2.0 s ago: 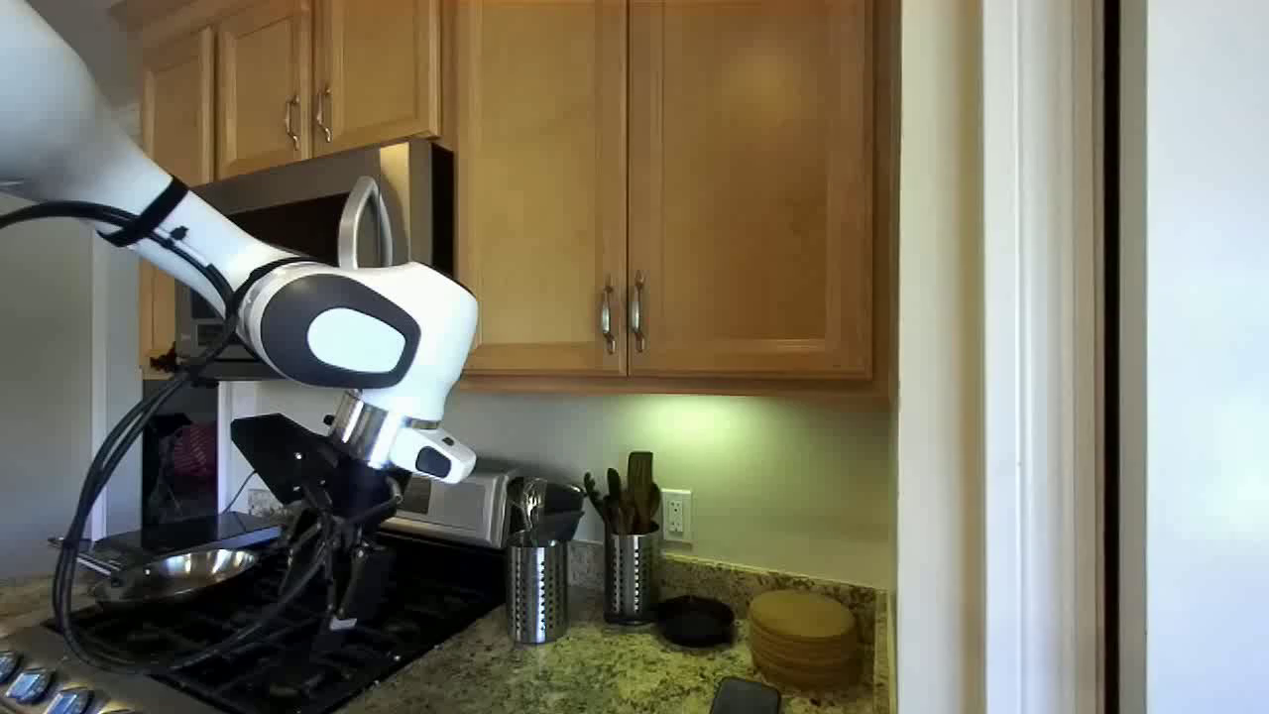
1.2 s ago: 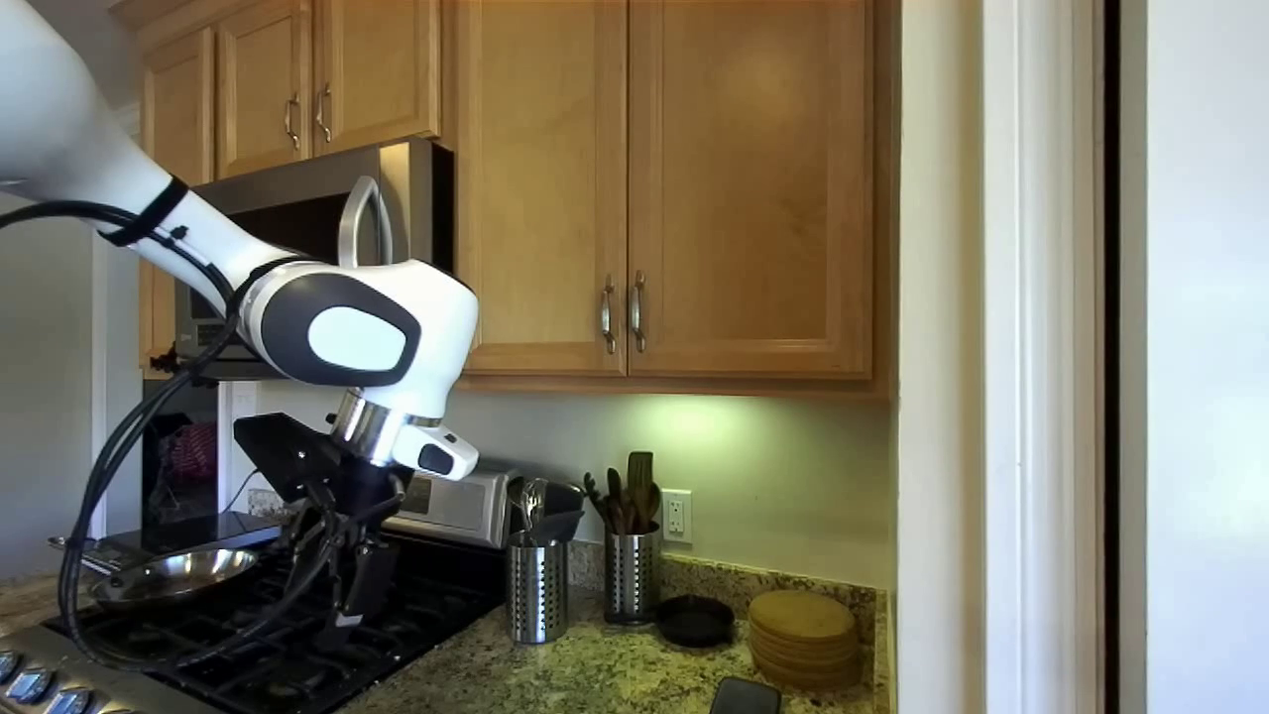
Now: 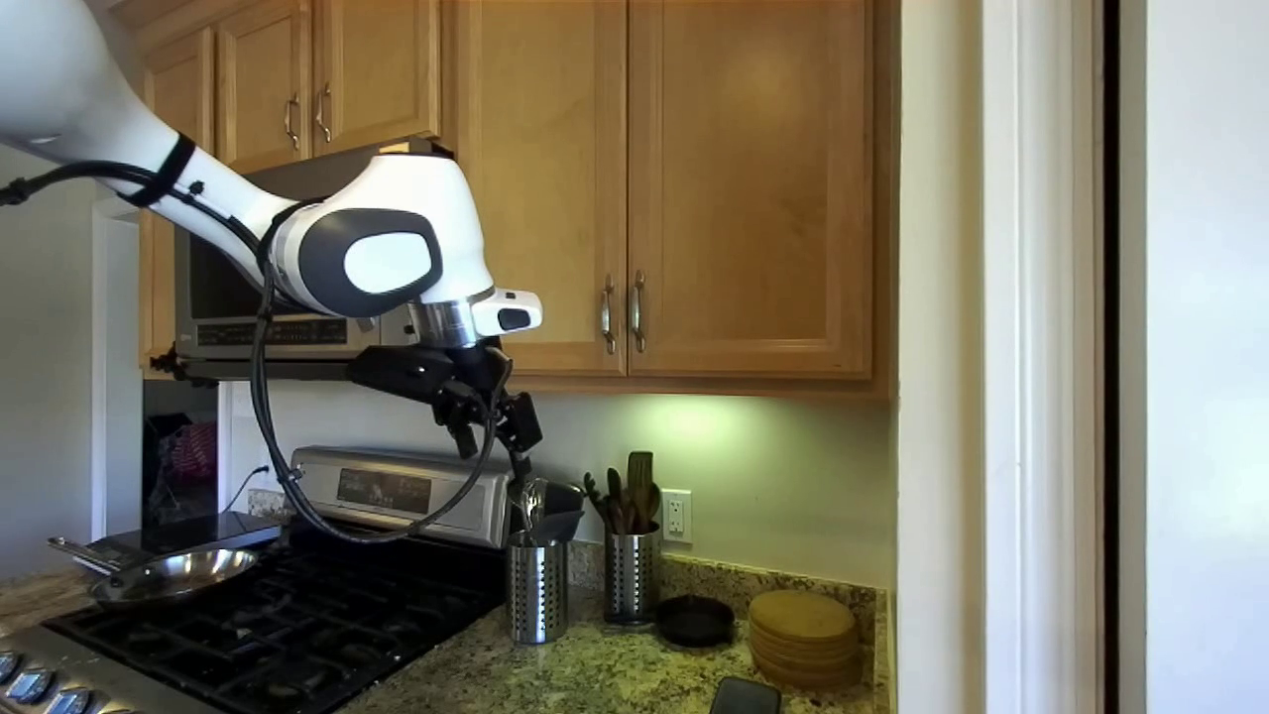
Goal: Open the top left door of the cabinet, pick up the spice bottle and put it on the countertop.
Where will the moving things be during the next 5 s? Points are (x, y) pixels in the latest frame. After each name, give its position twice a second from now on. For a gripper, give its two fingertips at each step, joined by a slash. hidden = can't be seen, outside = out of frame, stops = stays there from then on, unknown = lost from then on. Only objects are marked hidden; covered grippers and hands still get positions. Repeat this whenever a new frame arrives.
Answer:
wooden cabinet door: (541, 186) (541, 186) (541, 186) (541, 186) (541, 186) (541, 186) (540, 186) (538, 186) (525, 186) (474, 188) (434, 188)
gripper: (524, 474)/(474, 457) (536, 458)/(486, 444) (576, 377)/(526, 376) (602, 336)/(554, 340) (613, 316)/(566, 322) (620, 327)/(586, 331) (617, 328)/(602, 330) (613, 328)/(602, 329) (583, 325)/(575, 327) (502, 321)/(493, 323) (377, 319)/(364, 321)

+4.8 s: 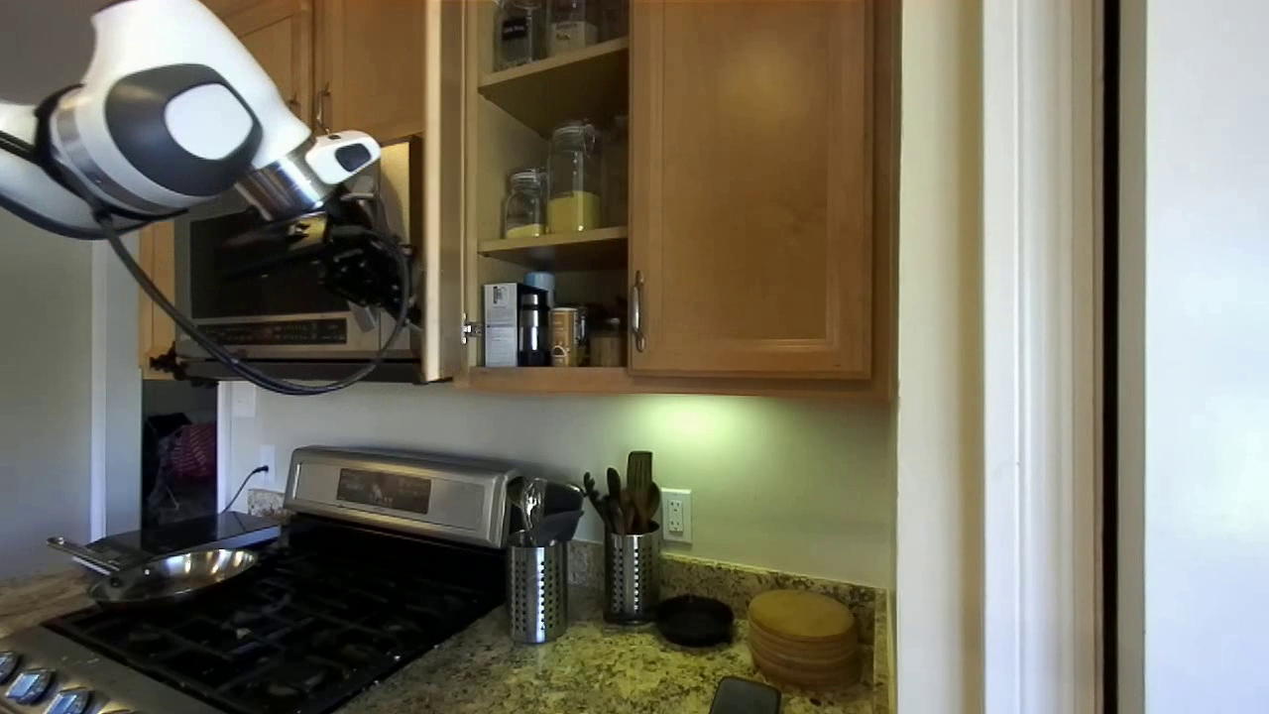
wooden cabinet door: (442, 188) (422, 188) (428, 188) (411, 188) (408, 188) (403, 188) (378, 188) (354, 187) stops
gripper: (421, 319)/(412, 321) (375, 324)/(339, 329) (403, 378)/(328, 380) (451, 390)/(376, 395) (470, 334)/(433, 339) (449, 326)/(445, 326) (398, 318)/(392, 318) (365, 325)/(360, 326) (412, 329)/(400, 330) (474, 354)/(436, 360) (478, 351)/(435, 358)

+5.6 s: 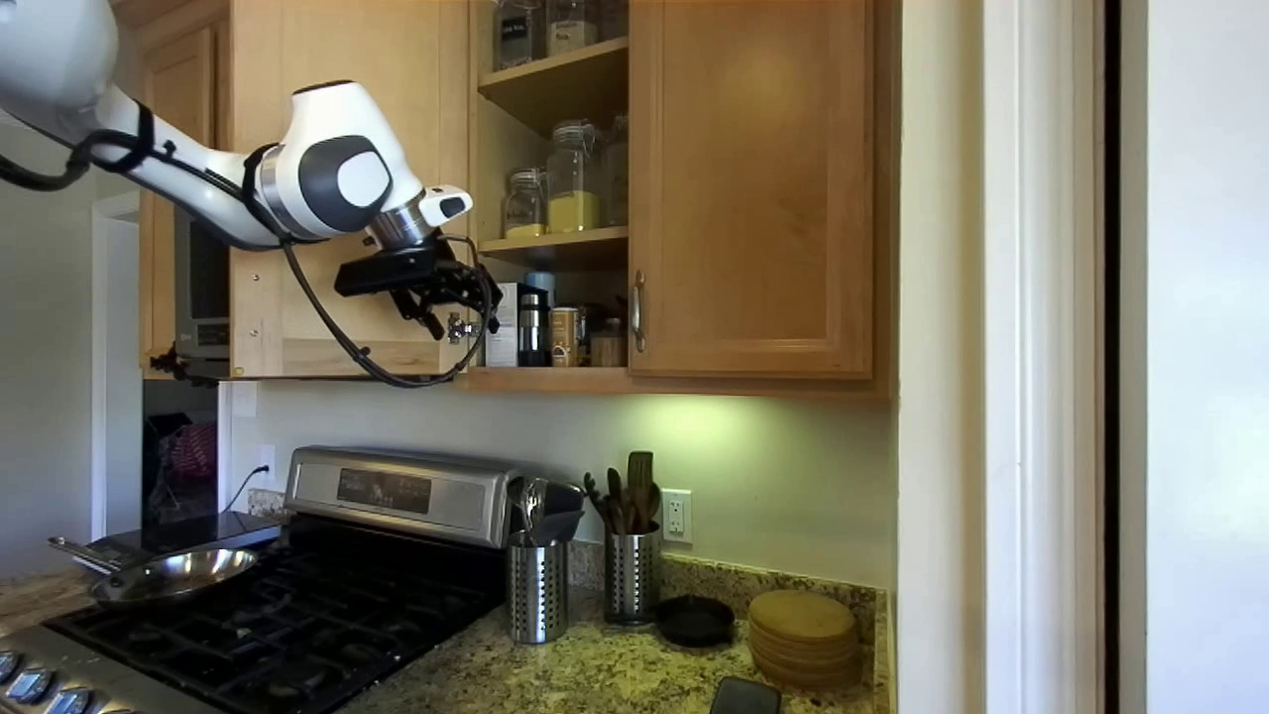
yellow and white spice bottle: (565, 337) (565, 337) (565, 337) (565, 337) (565, 337) (565, 337) (564, 336) (558, 323) (545, 301) (532, 314) (521, 343)
gripper: (495, 330)/(445, 337) (522, 326)/(476, 330) (549, 327)/(507, 329) (566, 326)/(525, 329) (578, 328)/(538, 331) (580, 341)/(549, 343) (577, 346)/(556, 346) (573, 332)/(551, 333) (559, 302)/(537, 304) (550, 319)/(527, 322) (535, 336)/(511, 339)

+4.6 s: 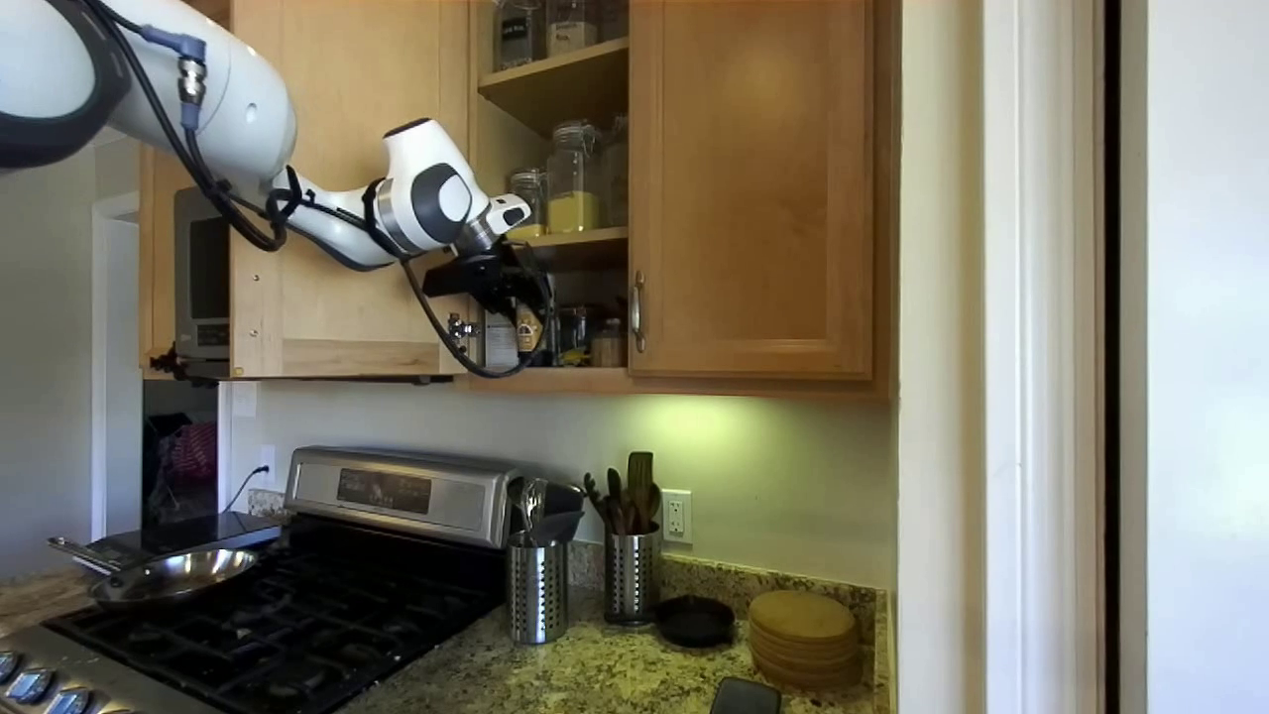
yellow and white spice bottle: (529, 317) (519, 350) (508, 382) (500, 415) (502, 444) (502, 468) (496, 505) (494, 530) (500, 538) stops
gripper: (547, 323)/(524, 326) (532, 341)/(508, 344) (518, 377)/(494, 378) (516, 423)/(493, 421) (518, 450)/(496, 448) (515, 473)/(492, 472) (509, 510)/(489, 507) (505, 539)/(486, 533) (512, 547)/(494, 540) stops

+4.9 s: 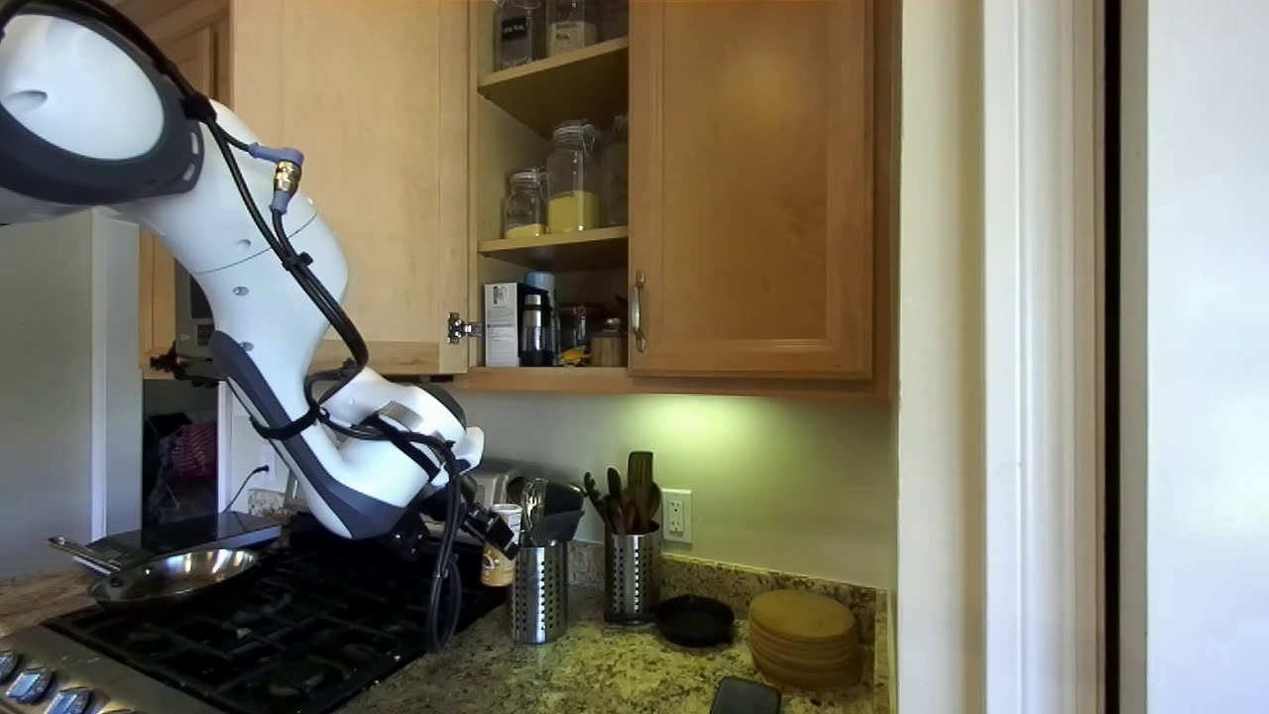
yellow and white spice bottle: (502, 545) (502, 545) (502, 547) (502, 549) (503, 562) (505, 586) (504, 613) (506, 644) (508, 659) stops
gripper: (511, 554)/(494, 546) (511, 554)/(494, 546) (511, 554)/(494, 546) (511, 557)/(494, 549) (511, 572)/(493, 564) (512, 601)/(494, 591) (512, 625)/(495, 614) (516, 664)/(498, 652) (520, 669)/(499, 656) (504, 669)/(471, 649) (470, 702)/(431, 682)

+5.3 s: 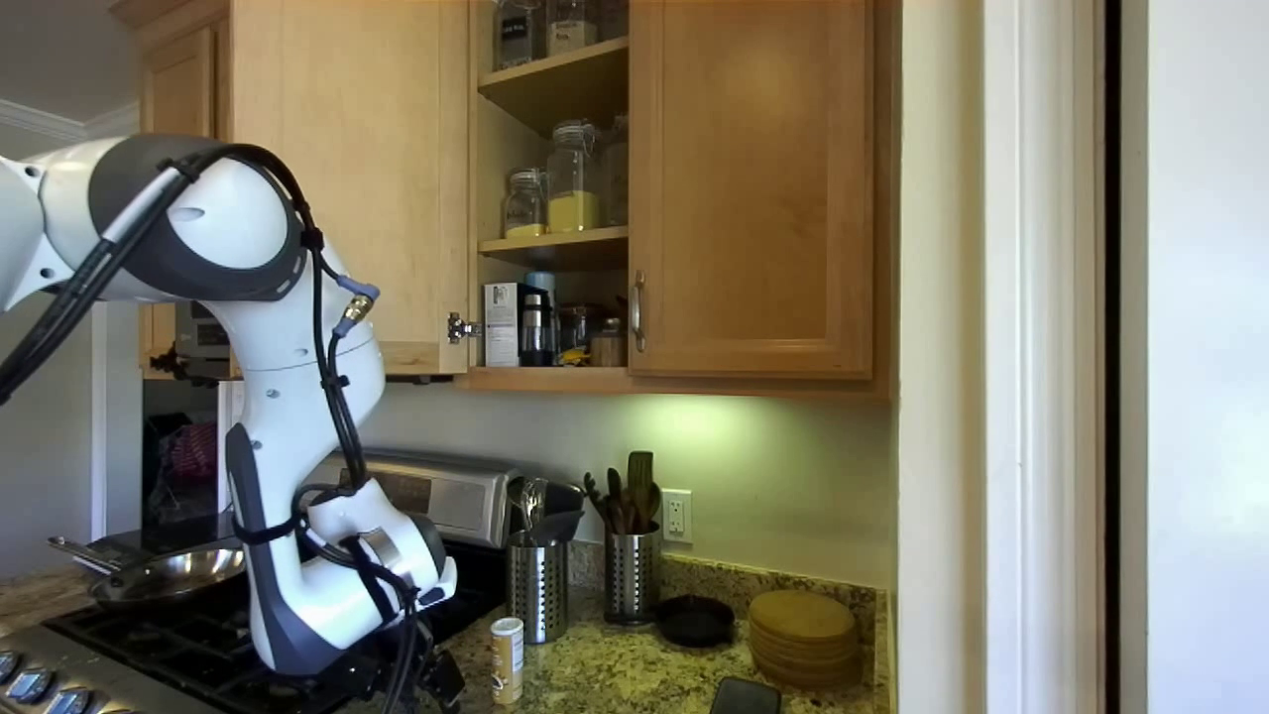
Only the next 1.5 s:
gripper: (451, 712)/(408, 697) (441, 668)/(394, 660) (484, 579)/(435, 576) (503, 552)/(454, 552)

